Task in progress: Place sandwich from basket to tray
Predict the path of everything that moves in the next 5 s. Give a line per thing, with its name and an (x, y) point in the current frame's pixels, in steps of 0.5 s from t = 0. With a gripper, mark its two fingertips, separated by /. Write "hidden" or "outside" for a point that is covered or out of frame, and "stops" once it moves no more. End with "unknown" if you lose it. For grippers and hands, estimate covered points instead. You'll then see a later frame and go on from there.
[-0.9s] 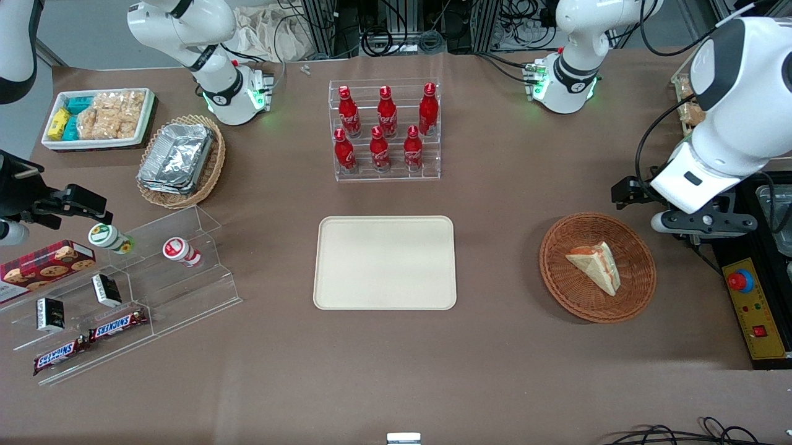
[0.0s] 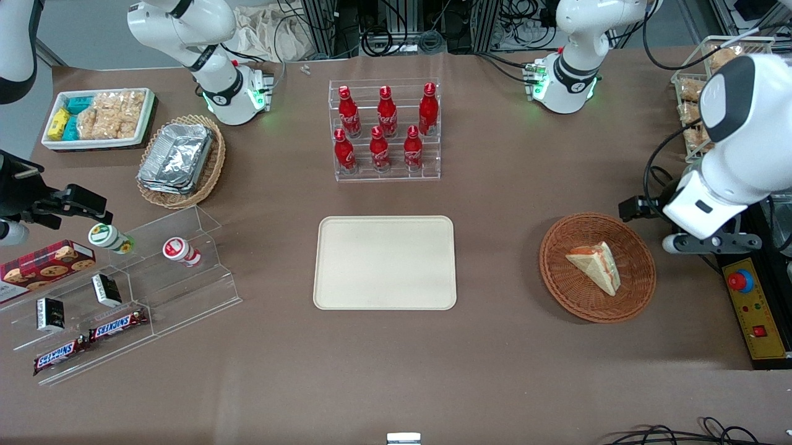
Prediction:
triangular sandwich: (596, 266) (596, 266) (596, 266) (596, 266) (596, 266) (598, 264) (603, 255) (592, 249) (527, 250) (462, 252) hidden
gripper: (625, 225)/(670, 224) (614, 252)/(648, 237) (601, 264)/(626, 240) (596, 271)/(618, 247) (594, 275)/(615, 251) (596, 272)/(612, 254) (600, 271)/(608, 263) (606, 243)/(613, 238) (520, 229)/(528, 226) (449, 234)/(456, 233) (436, 251)/(442, 250)

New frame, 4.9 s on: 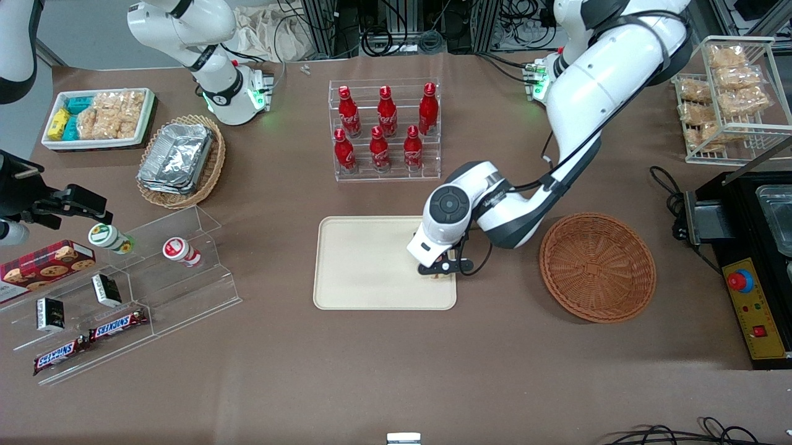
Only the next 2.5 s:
gripper: (437, 247)/(443, 246) (434, 256)/(442, 255) (433, 263)/(462, 260) (467, 261)/(506, 250) (565, 232)/(611, 224) (616, 205)/(662, 201)

